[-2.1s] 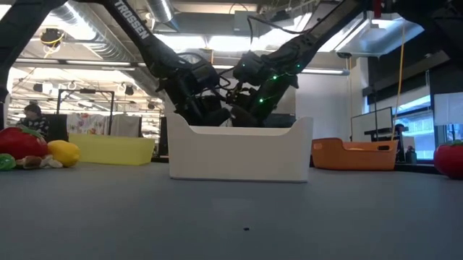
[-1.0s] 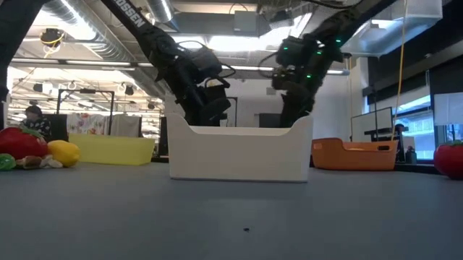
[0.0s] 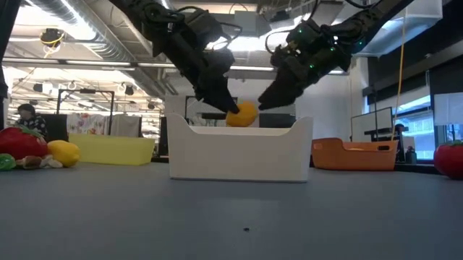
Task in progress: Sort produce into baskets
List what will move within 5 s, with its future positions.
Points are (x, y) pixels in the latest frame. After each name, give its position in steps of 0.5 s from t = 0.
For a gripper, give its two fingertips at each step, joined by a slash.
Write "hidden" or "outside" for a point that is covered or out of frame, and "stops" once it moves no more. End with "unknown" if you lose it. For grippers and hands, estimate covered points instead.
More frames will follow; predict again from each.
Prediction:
orange fruit: (242, 116) (252, 105) (275, 106) (298, 106) (332, 114) (365, 130) (371, 143) (376, 156) stops
robot's left gripper: (235, 112)/(237, 111) (245, 102)/(247, 101) (246, 101)/(248, 100) (239, 106)/(244, 105) (235, 111)/(239, 110) (235, 111)/(239, 110) (235, 111)/(239, 110) (235, 111)/(239, 110) (215, 116)/(224, 116) (208, 117)/(218, 119) (208, 120)/(220, 122)
robot's right gripper: (259, 99)/(260, 108) (252, 92)/(251, 100) (253, 96)/(252, 100) (269, 98)/(271, 99) (329, 107)/(335, 105) (360, 132)/(369, 130) (363, 139)/(371, 135) (362, 142)/(374, 136) (318, 126)/(329, 124) (310, 122)/(319, 121) (311, 123)/(320, 121)

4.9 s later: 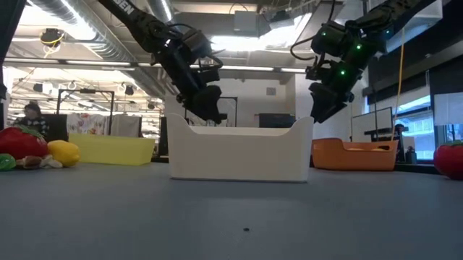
large yellow oval fruit: hidden hidden hidden hidden hidden (241, 104) (248, 98) (259, 89) (266, 83) (268, 81) (271, 80)
robot's left gripper: (209, 120)/(220, 123) (209, 117)/(222, 117) (213, 132)/(225, 124) (213, 155)/(223, 150) (212, 157)/(219, 155) (222, 126)/(227, 123) (244, 100)/(246, 95) (253, 93)/(254, 88) (255, 91)/(257, 86) (257, 88)/(259, 82) (259, 86)/(261, 80)
robot's right gripper: (310, 122)/(320, 121) (310, 122)/(319, 121) (309, 121)/(318, 120) (309, 121)/(318, 120) (308, 121)/(317, 120) (301, 116)/(308, 118) (278, 86)/(281, 95) (274, 66)/(272, 79) (270, 69)/(271, 81) stops

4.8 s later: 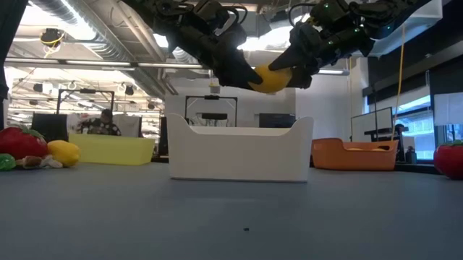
large yellow oval fruit: (270, 79) (274, 82) (285, 87) (312, 111) (334, 132) (333, 141) (343, 147) (353, 153) stops
robot's left gripper: (259, 86)/(261, 81) (258, 87)/(261, 81) (253, 94)/(257, 87) (252, 96)/(256, 89) (252, 96)/(256, 89) (252, 96)/(256, 89) (252, 96)/(256, 89) (236, 87)/(239, 77) (178, 91)/(182, 79) (114, 119)/(117, 117) (77, 135)/(76, 138)
robot's right gripper: (270, 68)/(272, 85) (269, 70)/(270, 82) (283, 83)/(289, 90) (324, 108)/(336, 107) (326, 135)/(339, 132) (324, 141)/(338, 138) (325, 134)/(340, 130) (307, 98)/(318, 102) (298, 91)/(306, 97) stops

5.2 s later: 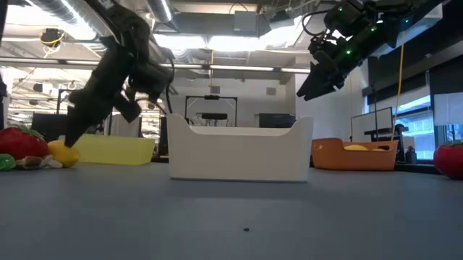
yellow lemon: (62, 154) (66, 153) (98, 139) (162, 104) (213, 73) (239, 45) (252, 40) (256, 40) (263, 47) (301, 86) (324, 120)
robot's left gripper: (73, 142)/(68, 147) (67, 152)/(59, 155) (99, 138)/(95, 139) (163, 103)/(165, 100) (211, 72)/(214, 64) (236, 48)/(239, 38) (247, 43)/(251, 32) (252, 41)/(256, 30) (246, 51)/(252, 35) (230, 76)/(238, 64) (230, 76)/(238, 65)
robot's right gripper: (298, 94)/(305, 99) (298, 94)/(305, 99) (298, 94)/(305, 99) (295, 89)/(300, 95) (283, 64)/(285, 76) (266, 48)/(266, 59) (253, 34)/(257, 43) (253, 40)/(255, 45) (259, 50)/(262, 53) (300, 92)/(306, 90) (321, 120)/(328, 121)

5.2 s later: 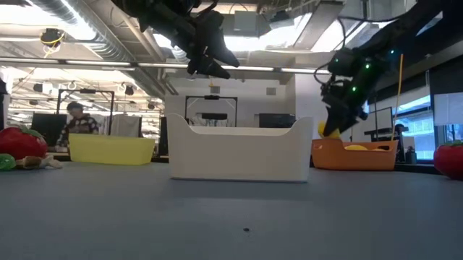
yellow lemon: (329, 132) (329, 141) stops
robot's right gripper: (324, 134)/(331, 135) (326, 143)/(335, 145) (324, 116)/(335, 122) (319, 109)/(325, 116) (337, 115)/(338, 122) (371, 113)/(371, 120) (414, 118)/(416, 123) (433, 126)/(435, 129) (452, 139)/(451, 138) outside/(458, 151) outside/(459, 152)

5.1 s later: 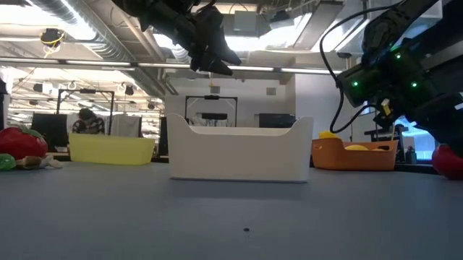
red tomato: (451, 160) (369, 136) (297, 121) (274, 136) hidden hidden hidden hidden hidden hidden hidden
robot's left gripper: (233, 72)/(239, 63) (232, 74)/(238, 64) (227, 80)/(233, 72) (209, 106)/(215, 101) (206, 113)/(213, 109) (223, 115)/(229, 110) (223, 128)/(230, 125) (236, 140)/(242, 137) (239, 144)/(247, 143) (242, 149)/(250, 147) (246, 131)/(255, 127)
robot's right gripper: outside/(457, 152) (373, 131)/(373, 130) (298, 116)/(302, 117) (268, 138)/(273, 139) (255, 148)/(262, 150) (254, 124)/(262, 129) (289, 117)/(293, 121) (289, 127)/(295, 131) (285, 124)/(291, 129) stops

